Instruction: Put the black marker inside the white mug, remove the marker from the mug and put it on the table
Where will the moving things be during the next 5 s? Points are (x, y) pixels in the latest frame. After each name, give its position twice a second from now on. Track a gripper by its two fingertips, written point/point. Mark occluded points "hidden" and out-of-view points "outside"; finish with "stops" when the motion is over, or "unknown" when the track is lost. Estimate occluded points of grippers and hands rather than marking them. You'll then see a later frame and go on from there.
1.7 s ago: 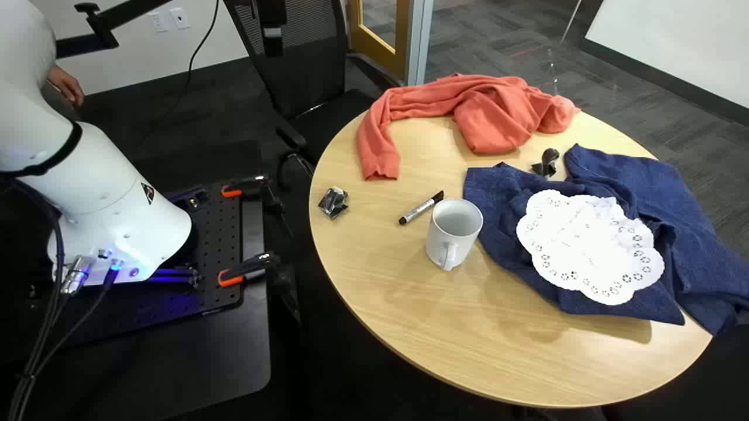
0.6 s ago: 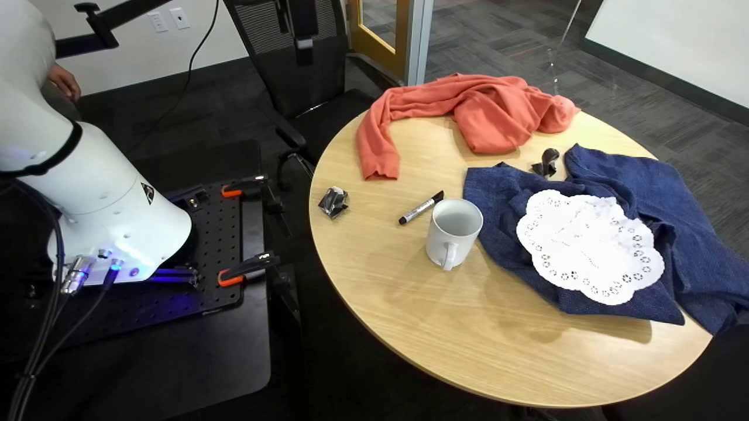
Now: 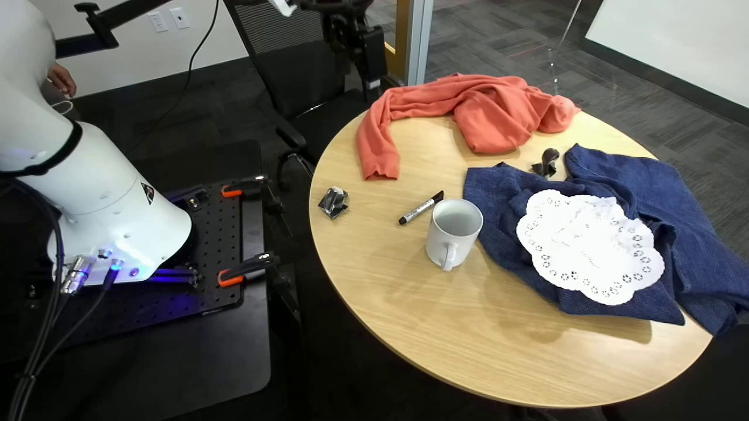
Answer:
black marker: (421, 208) (421, 208) (421, 208) (421, 208) (421, 208) (421, 208) (421, 208) (421, 208) (421, 208) (423, 202) (435, 184)
gripper: (373, 98)/(347, 75) (399, 127)/(373, 104) (408, 143)/(382, 119) (420, 143)/(394, 120) (429, 162)/(404, 140) (439, 176)/(413, 155) (442, 194)/(415, 173) (444, 204)/(418, 182) (439, 206)/(419, 189) (433, 200)/(428, 195) (452, 179)/(446, 174)

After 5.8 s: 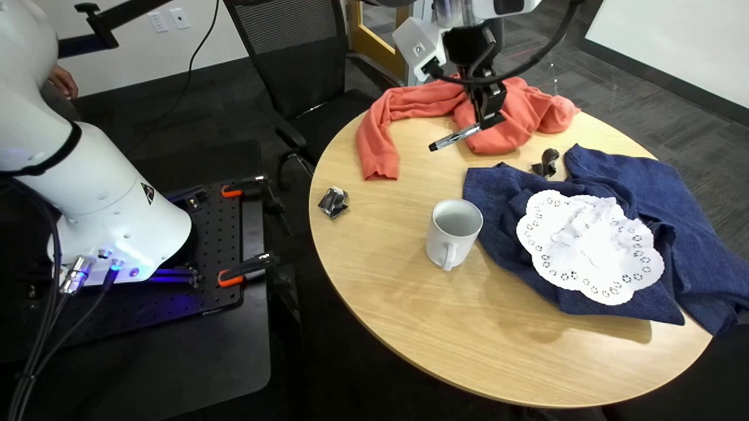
black marker: (466, 132) (478, 124) (490, 116) (507, 122) (520, 130) (511, 153) (502, 175) (493, 196) (481, 209) (470, 222) (463, 228)
gripper: (488, 126)/(484, 121) (508, 109)/(505, 104) (511, 108)/(509, 103) (537, 110)/(536, 106) (530, 121)/(535, 117) (511, 144)/(520, 140) (504, 172)/(513, 168) (495, 190)/(504, 187) (485, 201)/(494, 198) (472, 208)/(482, 205) (458, 207)/(490, 198)

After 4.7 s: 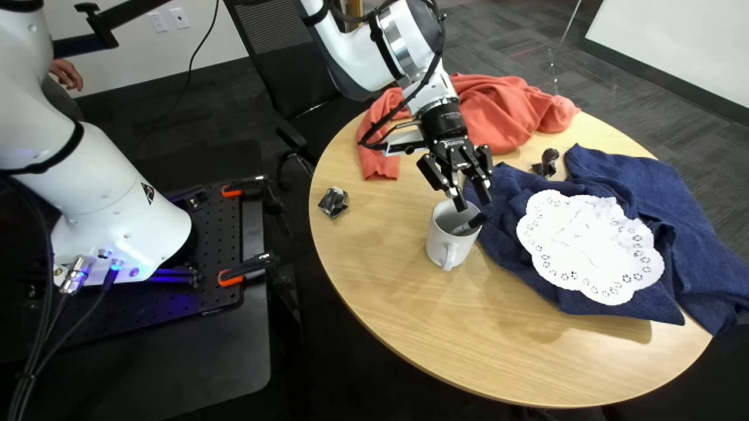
gripper: (464, 209)/(484, 204) (455, 199)/(495, 189) (478, 173)/(518, 160) (507, 164)/(535, 146) (519, 162)/(529, 141) (507, 163)/(501, 139) (493, 175)/(475, 150) (484, 174)/(462, 146) (481, 178)/(460, 150) (474, 200)/(454, 169) (480, 213)/(459, 181)

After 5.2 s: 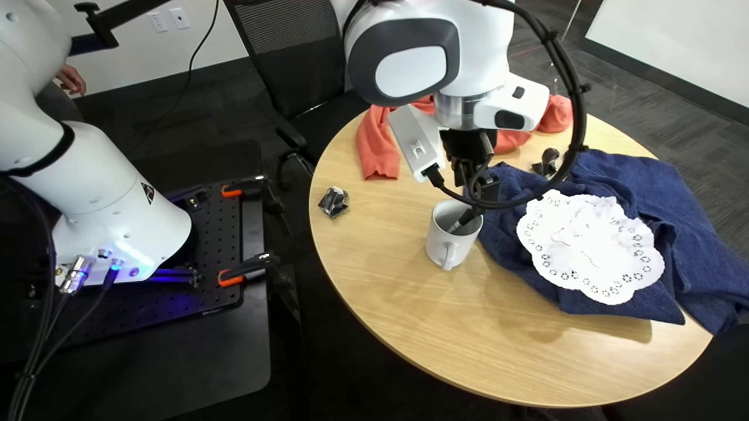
black marker: (456, 227) (456, 227) (456, 227) (456, 226) (455, 225) (455, 223) (457, 221) (461, 212) (470, 171) (457, 135) (443, 149)
gripper: (480, 213)/(462, 186) (479, 217)/(464, 194) (472, 215)/(461, 199) (465, 222)/(455, 207) (464, 225)/(455, 210) (471, 227)/(462, 211) (472, 224)/(467, 216) (479, 208)/(473, 199) (492, 156)/(484, 148) (476, 115)/(467, 109) (447, 132)/(439, 127)

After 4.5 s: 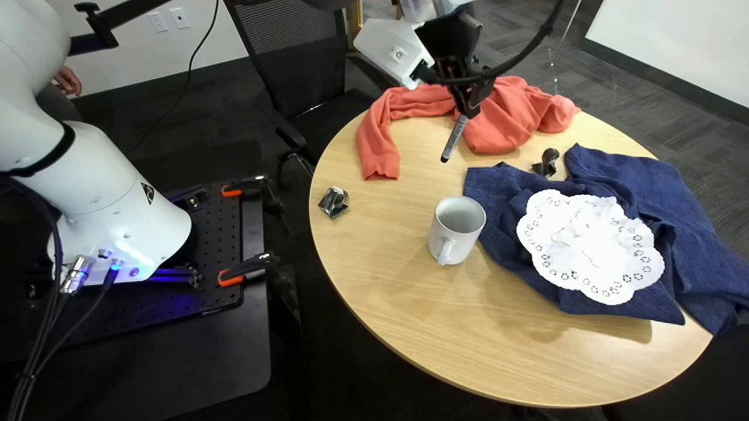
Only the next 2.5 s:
black marker: (456, 132) (442, 150) (428, 168) (418, 184) (423, 189) (426, 193)
gripper: (474, 114)/(466, 109) (446, 135)/(438, 130) (436, 166)/(428, 162) (430, 171)/(422, 167) (438, 170)/(419, 161) (452, 160)/(420, 148)

